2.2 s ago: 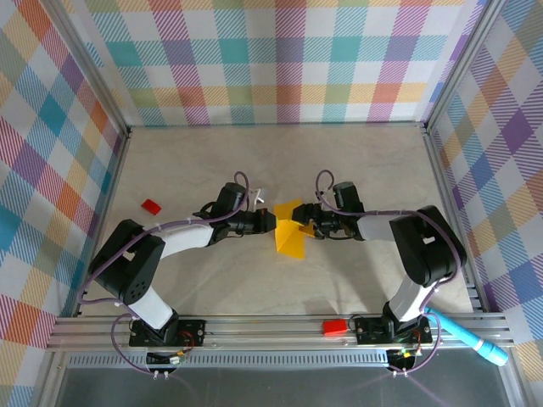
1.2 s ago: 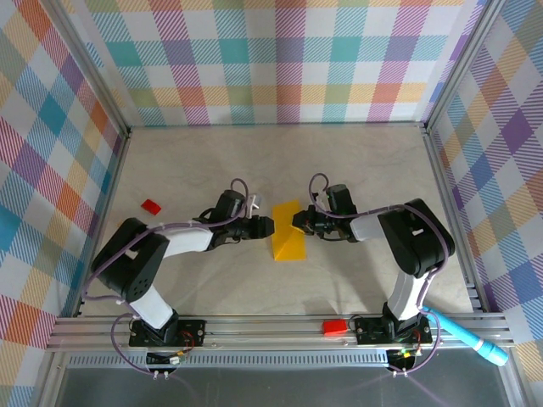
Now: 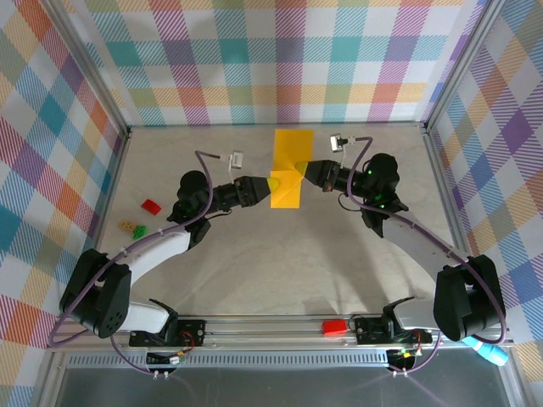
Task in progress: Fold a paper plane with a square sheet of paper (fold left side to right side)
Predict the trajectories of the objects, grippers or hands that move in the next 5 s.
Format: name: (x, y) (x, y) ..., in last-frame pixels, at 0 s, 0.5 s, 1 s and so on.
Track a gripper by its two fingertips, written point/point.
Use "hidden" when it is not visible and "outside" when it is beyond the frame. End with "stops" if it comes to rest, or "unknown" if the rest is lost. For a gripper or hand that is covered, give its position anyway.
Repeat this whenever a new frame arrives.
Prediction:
yellow paper sheet: (290, 167) (289, 172) (279, 183) (245, 206) (236, 227) (257, 235) (271, 236) stops
robot's left gripper: (273, 180)/(278, 182) (281, 179)/(282, 180) (274, 183)/(274, 183) (237, 203)/(237, 203) (234, 226)/(234, 226) (263, 236)/(263, 236) (278, 236)/(288, 237) (266, 216)/(278, 214) (242, 218)/(251, 215) (245, 222)/(253, 218) (254, 237)/(261, 234)
robot's right gripper: (297, 165)/(297, 165) (297, 168)/(298, 167) (308, 178)/(323, 178) (342, 197)/(370, 203) (344, 203)/(373, 209) (338, 207)/(366, 213) (333, 211)/(360, 218) (314, 217)/(331, 224) (285, 231)/(288, 232) stops

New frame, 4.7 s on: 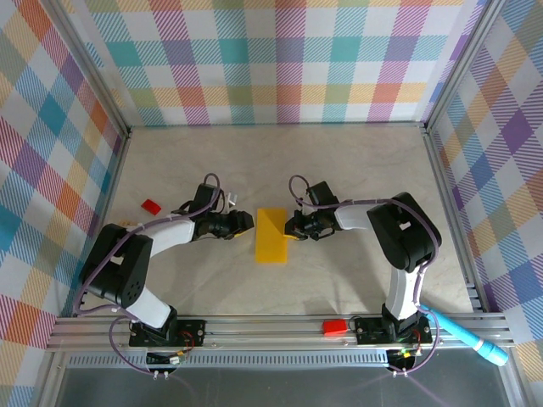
robot's left gripper: (246, 229)/(254, 225) (255, 242)/(262, 239) (256, 242)/(262, 240) (260, 240)/(263, 239) (261, 240)/(261, 240) (263, 238)/(263, 238) (262, 240)/(262, 240) (262, 241)/(262, 241) (258, 237)/(262, 234) (252, 219)/(254, 218) (270, 231)/(271, 231)
robot's right gripper: (285, 235)/(285, 235) (285, 235)/(286, 235) (285, 235)/(285, 235) (285, 235)/(285, 235) (285, 228)/(291, 229) (276, 257)/(290, 248) (265, 271)/(279, 253) (265, 262)/(272, 253) (269, 256)/(269, 255) (273, 255)/(273, 255) (271, 259)/(271, 259)

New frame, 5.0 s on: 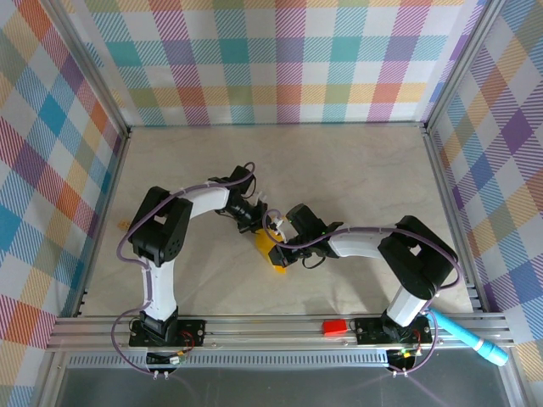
robot's left gripper: (270, 231)/(271, 231) (270, 234)/(270, 234) (270, 234)/(270, 234) (270, 234)/(270, 234) (270, 235)/(270, 234) (270, 233)/(270, 233) (260, 224)/(261, 224) (271, 240)/(273, 240) (271, 249)/(273, 249) (269, 251)/(270, 251) (269, 252)/(269, 252)
robot's right gripper: (271, 259)/(271, 259) (274, 258)/(274, 258) (277, 256)/(278, 256) (279, 254)/(279, 254) (280, 255)/(280, 255) (279, 256)/(279, 256) (279, 256)/(279, 256) (279, 256)/(280, 256) (279, 256)/(280, 256) (279, 256)/(280, 256) (282, 249)/(287, 249)

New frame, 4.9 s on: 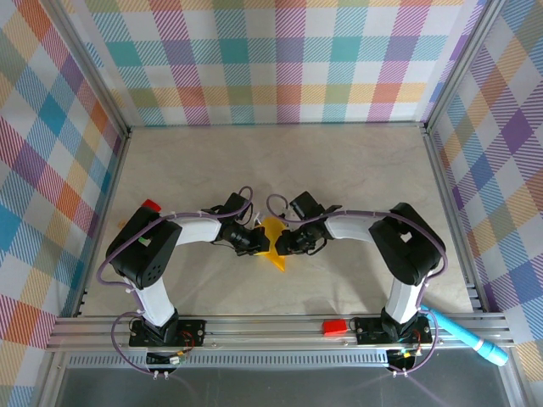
robot's right gripper: (279, 253)/(283, 252) (285, 247)/(286, 247) (275, 263)/(275, 263) (277, 268)/(278, 268) (278, 268)/(278, 268) (285, 276)/(286, 276) (280, 267)/(280, 267) stops

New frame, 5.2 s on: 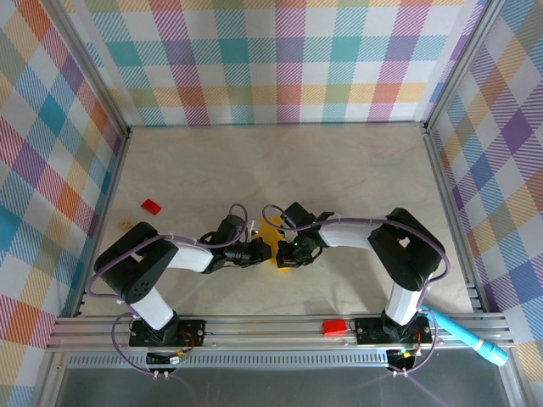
robot's left gripper: (273, 254)/(273, 254) (266, 249)/(266, 249) (255, 240)/(255, 240) (248, 228)/(248, 228) (264, 246)/(264, 246) stops
robot's right gripper: (281, 268)/(282, 268) (281, 268)/(282, 268) (281, 268)/(282, 268) (282, 267)/(282, 267) (282, 267)/(282, 267) (282, 267)/(282, 267) (277, 260)/(278, 260) (270, 259)/(270, 259) (270, 259)/(271, 259) (280, 269)/(281, 269) (285, 273)/(285, 273)

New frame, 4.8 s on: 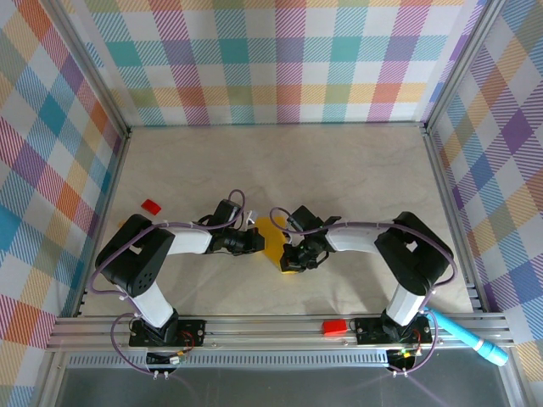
robot's left gripper: (264, 246)/(264, 246) (265, 246)/(266, 246) (261, 231)/(264, 230) (246, 221)/(252, 219) (247, 222)/(253, 219) (255, 224)/(260, 221) (264, 222)/(264, 222) stops
robot's right gripper: (284, 272)/(284, 272) (289, 271)/(289, 271) (291, 243)/(299, 244) (281, 243)/(286, 243) (284, 237)/(284, 237) (286, 237)/(286, 237) (288, 236)/(288, 236) (285, 238)/(293, 236) (277, 258)/(287, 251) (274, 254)/(284, 248) (279, 251)/(284, 248)

